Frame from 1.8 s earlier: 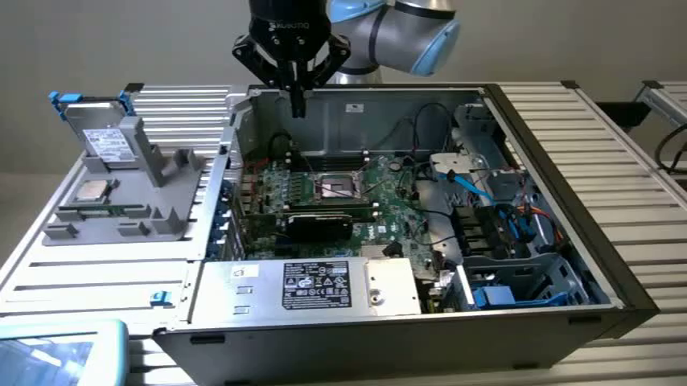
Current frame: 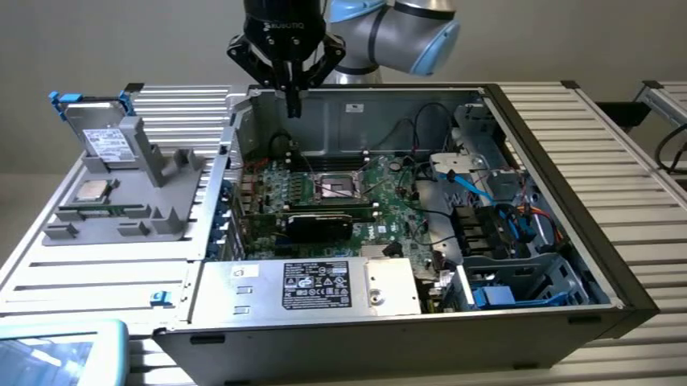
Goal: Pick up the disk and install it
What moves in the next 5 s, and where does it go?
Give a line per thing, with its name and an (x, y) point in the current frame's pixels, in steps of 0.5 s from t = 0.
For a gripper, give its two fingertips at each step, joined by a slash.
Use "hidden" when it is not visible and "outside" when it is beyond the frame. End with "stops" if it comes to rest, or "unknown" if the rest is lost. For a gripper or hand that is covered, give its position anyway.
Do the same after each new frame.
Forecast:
gripper: (298, 116)/(298, 116) (286, 116)/(285, 116) (272, 116)/(271, 116) (255, 116)/(254, 116) (237, 116)/(236, 116) (219, 116)/(218, 116) (206, 115)/(205, 115) (194, 111)/(194, 111) (183, 107)/(182, 107) (170, 104)/(170, 104) (156, 102)/(156, 102)

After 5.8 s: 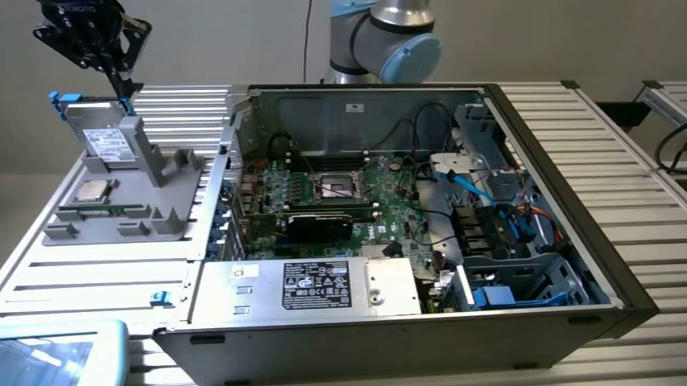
gripper: (133, 100)/(132, 100) (118, 100)/(118, 100) (107, 99)/(107, 99) (104, 96)/(103, 96) (102, 92)/(102, 92) (98, 88)/(98, 88) (92, 85)/(91, 85) (85, 82)/(84, 82) (77, 80)/(77, 80) stops

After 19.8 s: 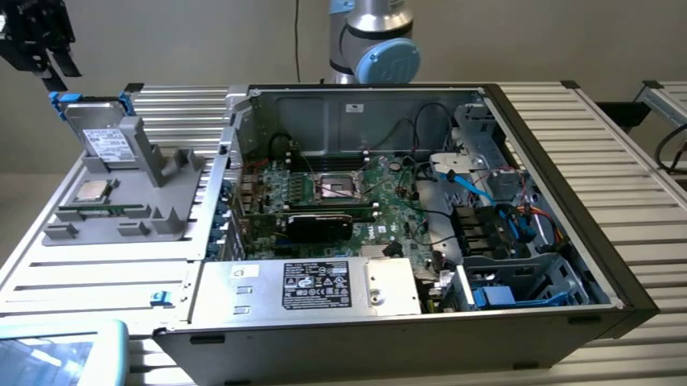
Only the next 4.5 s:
gripper: (77, 84)/(65, 97) (80, 89)/(69, 102) (83, 93)/(72, 106) (86, 95)/(73, 111) (89, 100)/(76, 116) (91, 104)/(78, 120) (93, 109)/(80, 125) (94, 111)/(82, 128) stops

